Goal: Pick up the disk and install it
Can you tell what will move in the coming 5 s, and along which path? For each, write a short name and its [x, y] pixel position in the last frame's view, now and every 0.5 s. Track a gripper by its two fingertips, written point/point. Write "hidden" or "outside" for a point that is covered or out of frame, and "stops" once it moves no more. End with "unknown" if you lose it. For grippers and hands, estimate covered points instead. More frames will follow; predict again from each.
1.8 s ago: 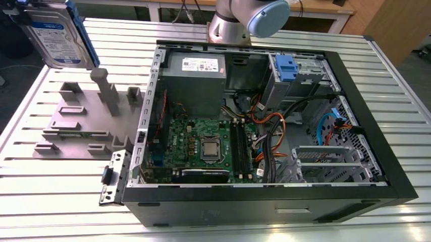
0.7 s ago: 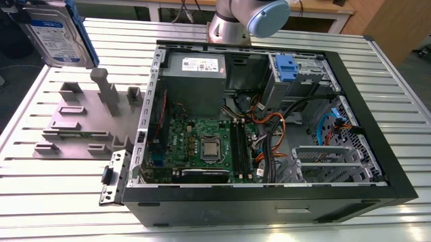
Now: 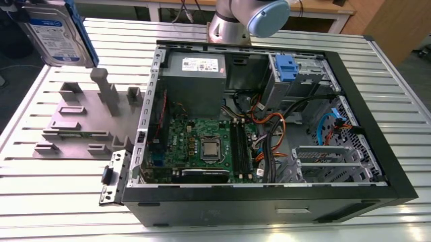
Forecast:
gripper: [32, 12]/[25, 20] [31, 11]/[25, 20] [31, 10]/[24, 19] [30, 9]/[23, 18] [30, 9]/[23, 17] [29, 8]/[22, 16] [29, 7]/[22, 15] [28, 6]/[21, 14] [28, 5]/[21, 13] [27, 4]/[20, 12] [26, 2]/[19, 10]

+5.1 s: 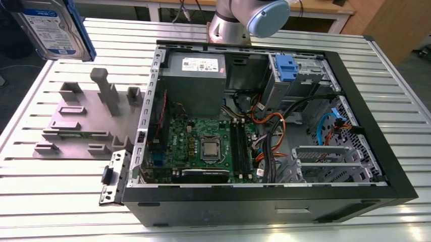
gripper: [26, 2]/[19, 10] [25, 0]/[18, 9] outside/[17, 8] outside/[17, 7] outside/[16, 6] outside/[15, 5] outside/[15, 4] outside/[14, 3] outside/[14, 2] stops

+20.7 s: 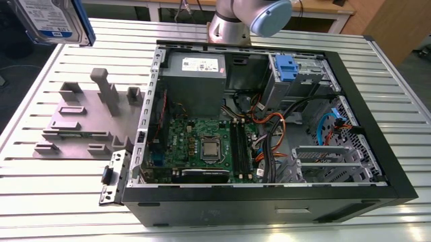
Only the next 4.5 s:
hard disk in blue caddy: [53, 9] [55, 10] [58, 10] [60, 11] [63, 12] [65, 13] [67, 14] [69, 15] stops

